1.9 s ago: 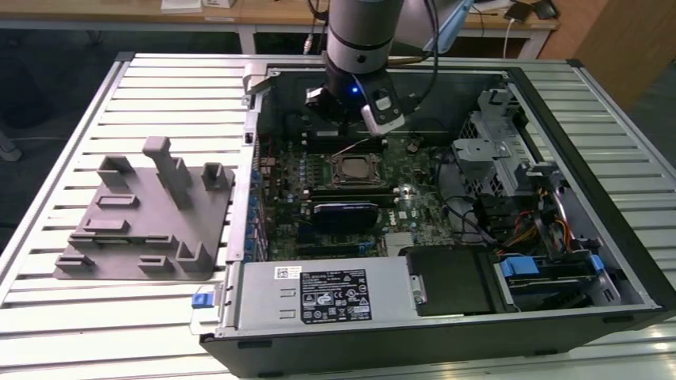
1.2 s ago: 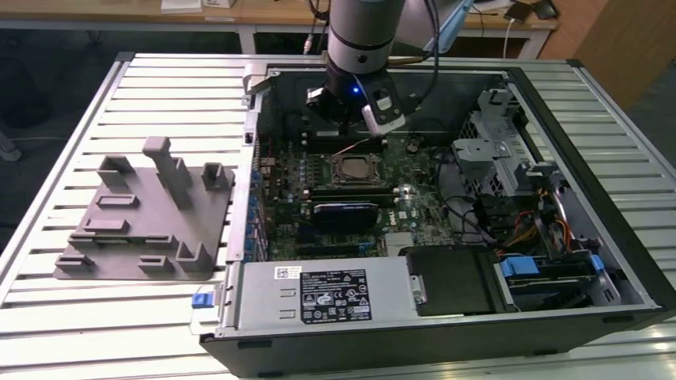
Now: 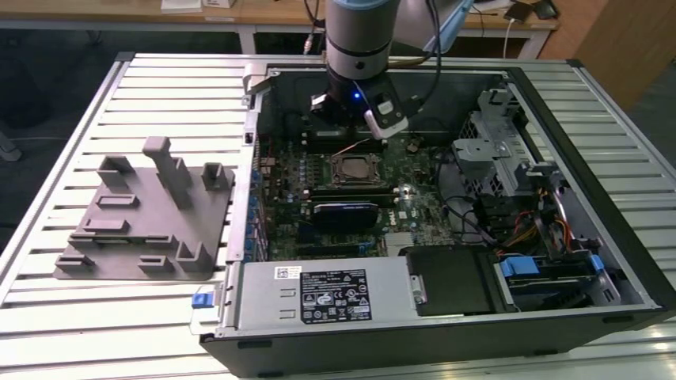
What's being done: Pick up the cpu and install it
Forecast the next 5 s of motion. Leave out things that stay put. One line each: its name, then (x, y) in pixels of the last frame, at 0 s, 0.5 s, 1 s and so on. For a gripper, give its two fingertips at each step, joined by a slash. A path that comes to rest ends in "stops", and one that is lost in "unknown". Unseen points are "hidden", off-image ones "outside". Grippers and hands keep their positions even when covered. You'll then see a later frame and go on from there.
gripper: (350, 139)/(350, 139) (352, 141)/(352, 141) (354, 142)/(353, 142) (355, 144)/(355, 144) (356, 146)/(356, 146) (357, 146)/(356, 146) (357, 147)/(356, 147) (357, 147)/(357, 147) (359, 148)/(359, 148) stops

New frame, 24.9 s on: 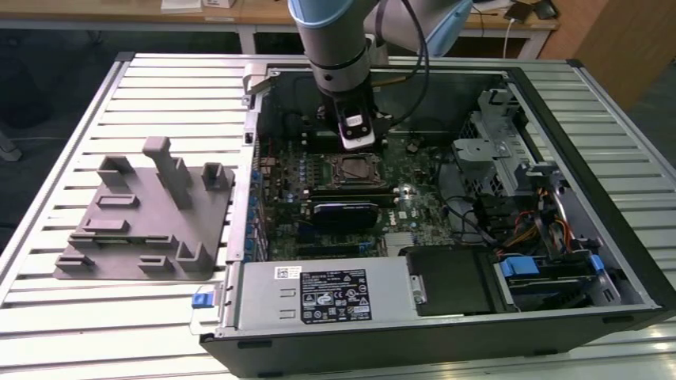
gripper: (359, 151)/(359, 151) (358, 155)/(358, 155) (357, 160)/(357, 160) (352, 161)/(352, 161) (351, 161)/(351, 161) (351, 162)/(351, 161) (352, 158)/(351, 158) (352, 157)/(351, 157) (351, 160)/(351, 160) (351, 163)/(351, 163) (354, 166)/(354, 166)

